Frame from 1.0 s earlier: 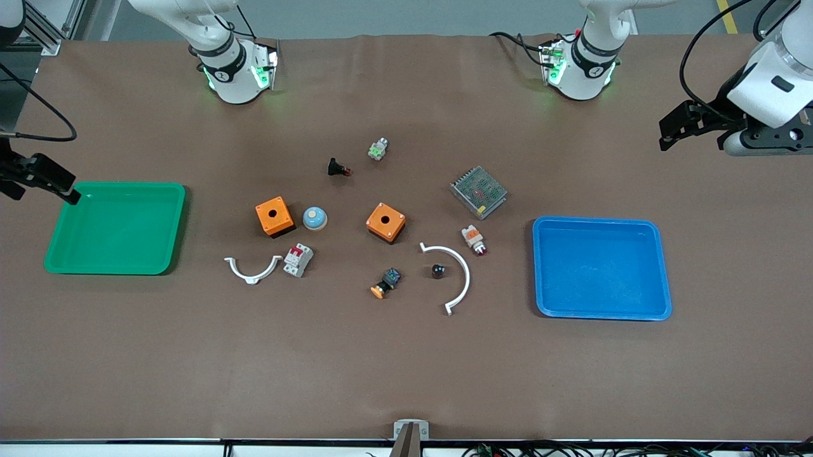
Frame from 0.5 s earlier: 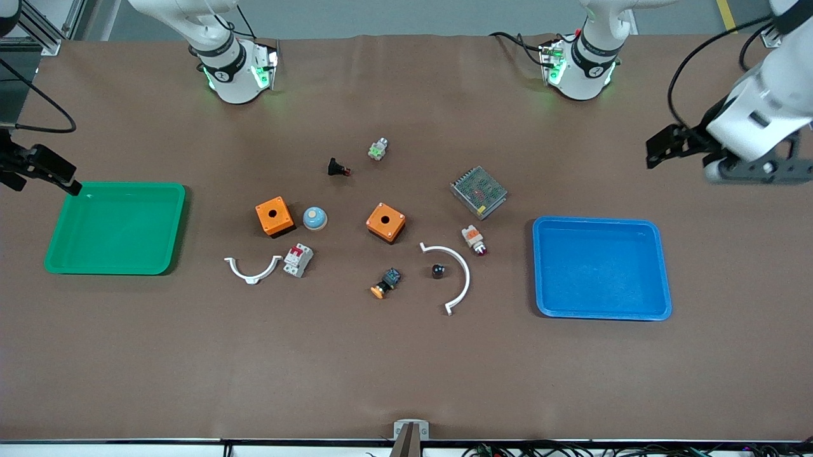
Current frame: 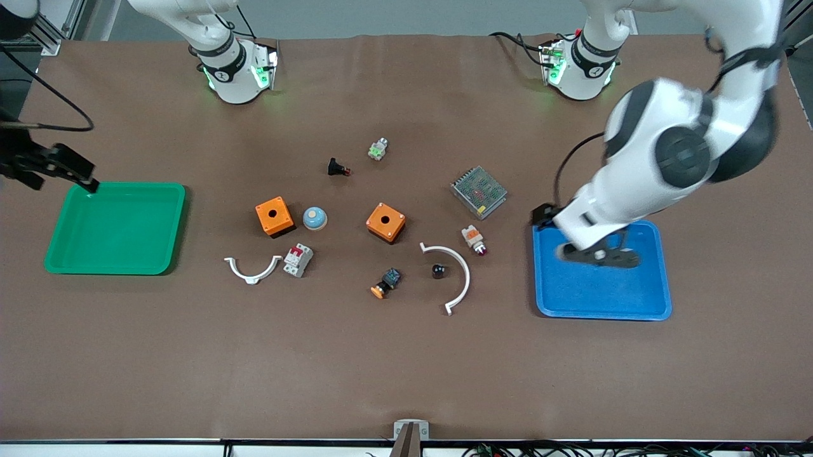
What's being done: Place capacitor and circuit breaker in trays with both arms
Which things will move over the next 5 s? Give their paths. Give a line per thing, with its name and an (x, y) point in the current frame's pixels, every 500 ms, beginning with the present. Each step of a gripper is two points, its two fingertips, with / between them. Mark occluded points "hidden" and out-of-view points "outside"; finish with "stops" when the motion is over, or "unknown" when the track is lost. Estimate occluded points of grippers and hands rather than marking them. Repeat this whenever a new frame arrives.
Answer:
white and red circuit breaker: (297, 260) (297, 260) (297, 260) (297, 260) (292, 261) (228, 249) (154, 235) (114, 229) (136, 228) stops
small black capacitor: (437, 270) (437, 270) hidden hidden hidden (479, 287) (540, 284) (576, 277) (577, 273) (587, 274) (588, 274)
robot's left gripper: (538, 228)/(581, 234) (464, 266)/(499, 266) (429, 271)/(453, 269) (427, 273)/(449, 271) (430, 272)/(445, 270) (455, 291)/(467, 289) (549, 292)/(563, 291) (581, 282)/(593, 280) (579, 276)/(594, 274) (607, 294)/(647, 288) (692, 259)/(746, 256)
robot's right gripper: (46, 187)/(96, 189) (171, 225)/(207, 240) (266, 241)/(294, 260) (287, 248)/(312, 265) (297, 254)/(309, 261) (229, 238)/(244, 245) (152, 223)/(168, 227) (112, 222)/(127, 223) (132, 222)/(146, 222) (112, 230)/(141, 230) (84, 231)/(123, 230)

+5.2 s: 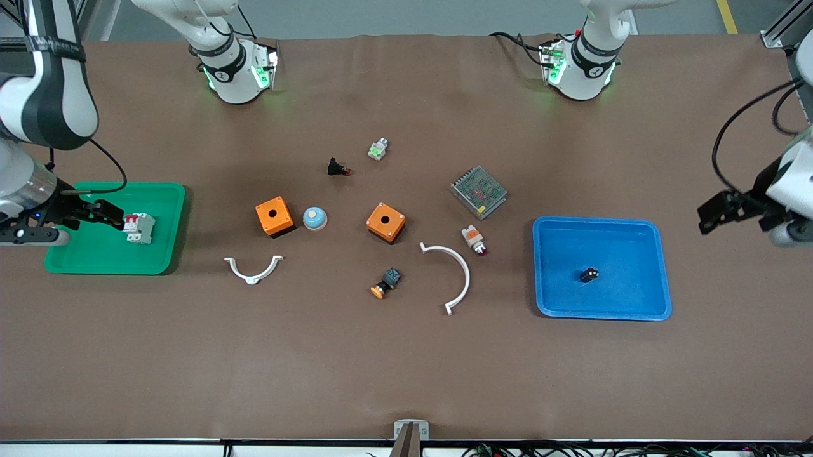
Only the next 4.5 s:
robot's left gripper: (703, 230)/(759, 227) (692, 165)/(748, 164) (696, 158)/(753, 157) (687, 165)/(743, 165) (677, 167)/(733, 167) (696, 166)/(753, 165) stops
robot's right gripper: (79, 226)/(121, 226) (72, 212)/(117, 216) (37, 179)/(88, 185) (46, 168)/(97, 174) (32, 166)/(83, 174) (27, 166)/(79, 172) (23, 165)/(75, 171) stops

